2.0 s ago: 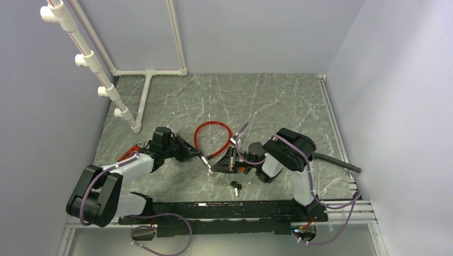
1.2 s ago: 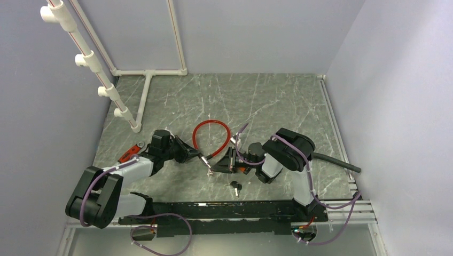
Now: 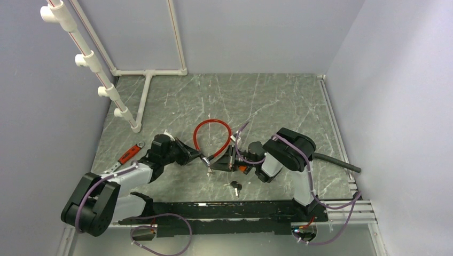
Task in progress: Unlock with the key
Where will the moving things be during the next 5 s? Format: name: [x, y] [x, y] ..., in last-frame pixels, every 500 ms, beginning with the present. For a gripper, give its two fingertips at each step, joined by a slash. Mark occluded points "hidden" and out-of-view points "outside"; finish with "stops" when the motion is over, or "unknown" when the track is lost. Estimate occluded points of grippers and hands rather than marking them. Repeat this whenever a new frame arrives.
red cable lock: [212, 141] [211, 136] [212, 125] [208, 120] [201, 133] [198, 132] [198, 133] [190, 136] stops
small silver keys: [210, 170] [210, 168] [211, 161] [208, 159] [204, 164] [201, 164] [203, 163] hidden hidden hidden hidden
robot's left gripper: [201, 153]/[201, 153] [201, 152]/[201, 151] [202, 137]/[202, 137] [200, 136]/[200, 135] [205, 149]/[206, 147] [203, 152]/[204, 150] [201, 146]/[204, 144] [197, 148]/[199, 145] [196, 148]/[199, 145] [197, 146]/[200, 142] [198, 145]/[201, 142]
robot's right gripper: [210, 166]/[210, 166] [210, 165]/[210, 165] [209, 155]/[209, 155] [206, 155]/[206, 155] [202, 160]/[202, 159] [198, 159]/[203, 155] [199, 156]/[210, 144] [204, 157]/[212, 149] [202, 159]/[210, 150] [201, 158]/[207, 152] [203, 155]/[204, 154]

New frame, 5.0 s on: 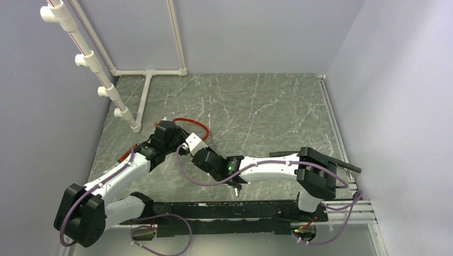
red cable lock: [191, 134] [192, 134] [193, 132] [196, 129] [197, 125] [196, 122] [199, 121] [203, 120] [207, 119] [208, 113] [214, 114]
robot's left gripper: [198, 145]/[201, 141] [199, 145]/[201, 141] [200, 146]/[202, 142] [203, 141]/[205, 138] [205, 139]/[207, 136] [203, 135]/[204, 133] [204, 136]/[206, 135] [208, 138]/[209, 138] [211, 140]/[212, 140] [209, 141]/[210, 141] [204, 140]/[207, 139]
robot's right gripper: [203, 155]/[204, 153] [202, 153]/[203, 152] [203, 154]/[204, 153] [203, 153]/[204, 153] [203, 154]/[203, 154] [198, 153]/[198, 153] [206, 155]/[212, 144] [219, 137]/[231, 137] [215, 127]/[220, 129] [229, 115]/[230, 115] [244, 117]/[245, 117]

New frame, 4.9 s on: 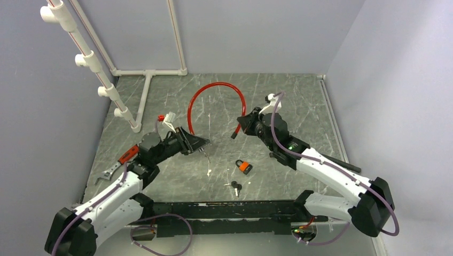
small silver keys: [205, 155] [193, 158] [193, 140] [193, 142] stops
black-headed keys: [235, 187] [235, 187] [235, 187] [235, 187] [235, 187] [235, 187] [235, 187] [234, 185] [228, 177] [223, 175] [222, 176]
robot's left gripper: [206, 140]/[208, 140] [191, 147]/[195, 145] [191, 135]/[195, 133] [189, 129]/[200, 124] [185, 130]/[203, 124] [173, 139]/[192, 134] [165, 148]/[184, 145] [164, 149]/[183, 146] [174, 150]/[188, 148] [193, 159]/[201, 158] [189, 162]/[197, 161]
robot's right gripper: [240, 118]/[241, 118] [259, 115]/[260, 115] [252, 111]/[254, 111] [247, 108]/[256, 109] [232, 129]/[249, 125] [239, 164]/[255, 158] [231, 188]/[242, 184] [234, 186]/[239, 184] [228, 176]/[232, 175] [232, 163]/[232, 163] [224, 172]/[236, 168]

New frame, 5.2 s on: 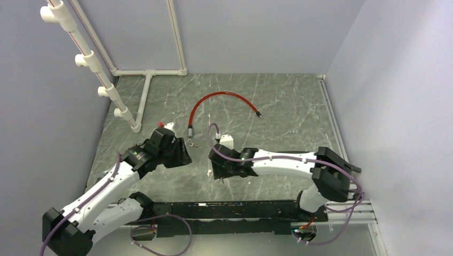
black-headed keys: [221, 176] [221, 176] hidden hidden [221, 158] [220, 146] [220, 133] [219, 133] [219, 134] [220, 133] [212, 147]
robot's left gripper: [182, 162]/[191, 160] [170, 153]/[181, 151] [167, 153]/[179, 151] [168, 153]/[179, 151] [180, 158]/[190, 156] [204, 151]/[209, 151] [213, 140]/[215, 142] [218, 140]/[219, 141] [220, 140]/[221, 140] [222, 139]/[222, 139] [213, 150]/[213, 150]
robot's right gripper: [215, 174]/[225, 172] [212, 175]/[223, 174] [214, 174]/[220, 173] [216, 171]/[216, 171] [220, 162]/[220, 162] [222, 138]/[222, 138] [222, 132]/[223, 132] [222, 132]/[222, 132] [221, 133]/[221, 133] [221, 136]/[226, 137] [235, 138]/[252, 140]

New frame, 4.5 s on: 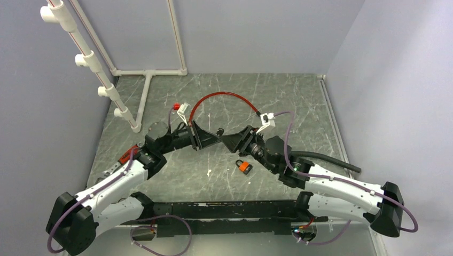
black-headed keys: [220, 133] [212, 148] [200, 170] [205, 175] [211, 179] [215, 184] [228, 168] [255, 150] [293, 142] stops
robot's left gripper: [222, 138]/[222, 138] [212, 153]/[212, 153] [195, 180]/[195, 180] [201, 180]/[201, 180] [206, 183]/[206, 183] [207, 184]/[207, 184] [201, 176]/[214, 183] [201, 167]/[219, 168] [224, 166]/[239, 160] [231, 167]/[245, 159] [237, 171]/[251, 162]
robot's right gripper: [221, 136]/[227, 137] [236, 139]/[252, 140] [219, 164]/[227, 153] [214, 182]/[211, 168] [210, 182]/[208, 173] [210, 181]/[210, 179] [213, 179]/[213, 179] [261, 147]/[261, 148] [291, 143]/[292, 143] [296, 143]/[297, 143] [297, 142]/[297, 143]

